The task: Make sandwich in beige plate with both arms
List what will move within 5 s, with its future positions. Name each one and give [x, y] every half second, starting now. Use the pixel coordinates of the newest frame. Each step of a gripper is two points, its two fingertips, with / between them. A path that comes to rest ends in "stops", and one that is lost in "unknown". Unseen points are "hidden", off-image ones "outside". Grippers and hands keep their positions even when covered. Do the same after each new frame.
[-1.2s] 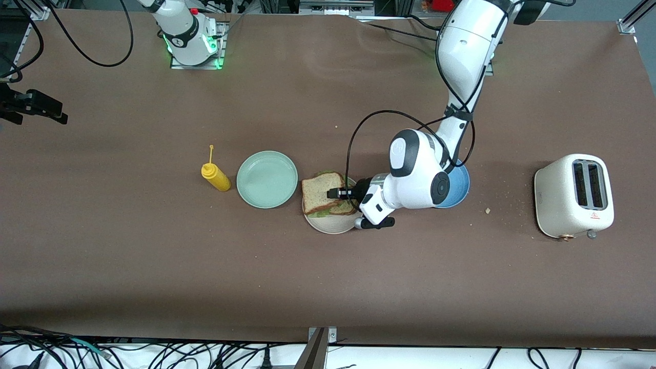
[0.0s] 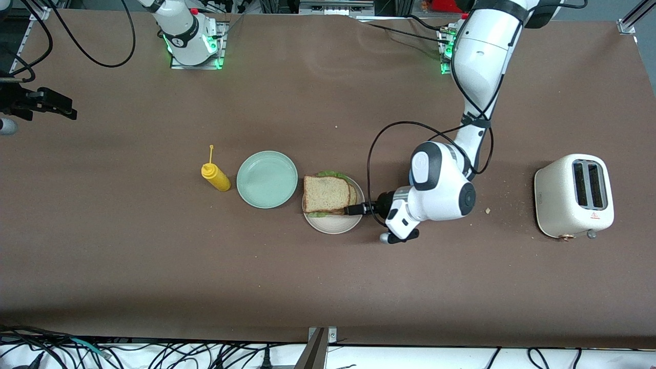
robot's left gripper: [344, 210]/[365, 207] [378, 223]/[403, 219] [429, 219]/[456, 215] [474, 212]/[504, 209] [500, 207]/[532, 205] [518, 195]/[553, 193] [540, 171]/[578, 170] [556, 141]/[599, 142] [557, 130]/[599, 131] [553, 132]/[595, 133] [550, 138]/[592, 139]
robot's right gripper: [32, 117]/[73, 116] [35, 117]/[76, 116] [45, 116]/[87, 113] [30, 126]/[74, 124] [27, 128]/[72, 126] [27, 128]/[71, 126] [25, 128]/[70, 127] [21, 129]/[65, 128] [22, 129]/[65, 128] [23, 127]/[66, 126] [30, 125]/[72, 124]

